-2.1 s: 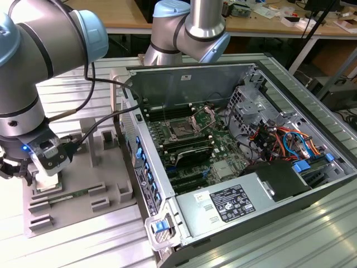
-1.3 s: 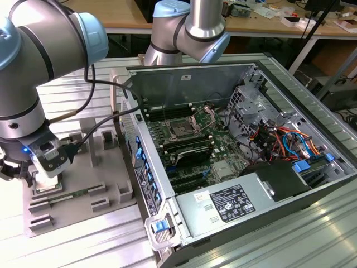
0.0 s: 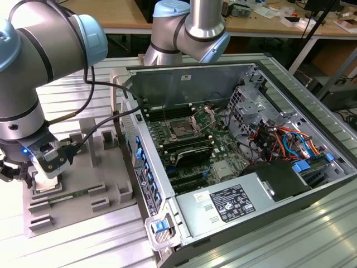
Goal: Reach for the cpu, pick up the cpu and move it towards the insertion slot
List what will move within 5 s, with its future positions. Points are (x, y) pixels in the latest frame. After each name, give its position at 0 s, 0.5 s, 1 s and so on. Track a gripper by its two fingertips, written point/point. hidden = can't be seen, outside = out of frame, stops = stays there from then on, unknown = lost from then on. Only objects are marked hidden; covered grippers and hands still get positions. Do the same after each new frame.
square silver CPU: (46, 179) (46, 179) (45, 179) (45, 180) (43, 177) (43, 176) (43, 175) stops
gripper: (59, 175)/(33, 183) (59, 175)/(33, 183) (58, 176)/(34, 183) (58, 176)/(35, 183) (56, 172)/(32, 179) (56, 171)/(31, 178) stops

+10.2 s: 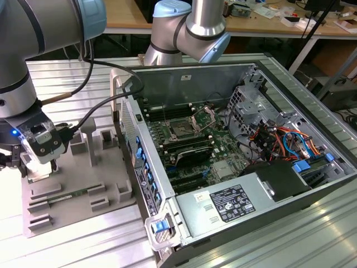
gripper: (53, 165)/(28, 172) (53, 165)/(28, 172) (53, 164)/(27, 172) (53, 164)/(27, 171) (52, 164)/(27, 171) (52, 163)/(26, 170) (52, 162)/(26, 169) (52, 161)/(25, 168) (51, 160)/(25, 167) stops

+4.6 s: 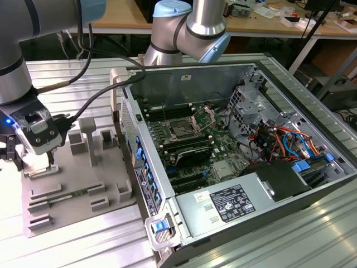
gripper: (51, 159)/(24, 166) (50, 159)/(24, 166) (50, 158)/(23, 165) (50, 158)/(23, 165) (50, 158)/(23, 165) (50, 157)/(23, 164) (50, 157)/(22, 164) (49, 156)/(22, 163) (49, 155)/(21, 162) stops

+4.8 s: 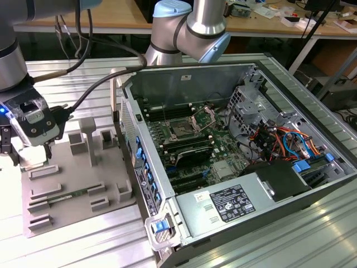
square silver CPU: (33, 157) (32, 156) (32, 155) (31, 154) (30, 153) (30, 151) (29, 150) (28, 149) (28, 147) stops
gripper: (48, 153)/(20, 160) (48, 152)/(20, 159) (47, 151)/(19, 158) (47, 150)/(18, 157) (46, 149)/(18, 156) (46, 148)/(17, 155) (45, 147)/(16, 154) (45, 145)/(15, 152) (44, 144)/(14, 151) (43, 142)/(14, 149) (43, 141)/(13, 148)

